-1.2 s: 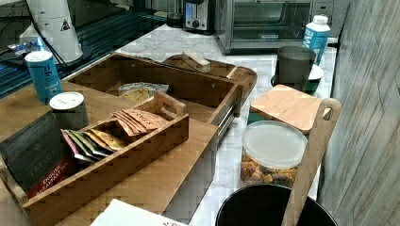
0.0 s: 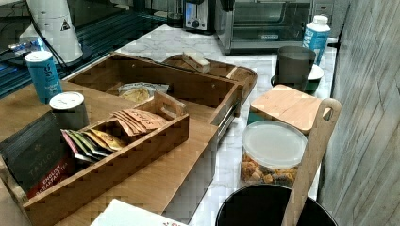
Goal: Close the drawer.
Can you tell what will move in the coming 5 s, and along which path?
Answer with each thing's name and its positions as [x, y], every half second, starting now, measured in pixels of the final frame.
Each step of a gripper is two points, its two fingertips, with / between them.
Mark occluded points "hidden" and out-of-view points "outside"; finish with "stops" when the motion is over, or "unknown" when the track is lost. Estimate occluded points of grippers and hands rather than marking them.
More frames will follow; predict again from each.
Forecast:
wooden drawer: [156, 97] [156, 97] [156, 97] [156, 97] [156, 97] [152, 101] [131, 122] hidden hidden hidden hidden
black robot gripper: [226, 11]/[229, 11] [221, 29]/[225, 30] [216, 48]/[220, 48] [211, 64]/[215, 64] [205, 70]/[209, 71] [197, 78]/[201, 79] [181, 94]/[185, 95] [167, 104]/[171, 106] [155, 111]/[159, 112] stops

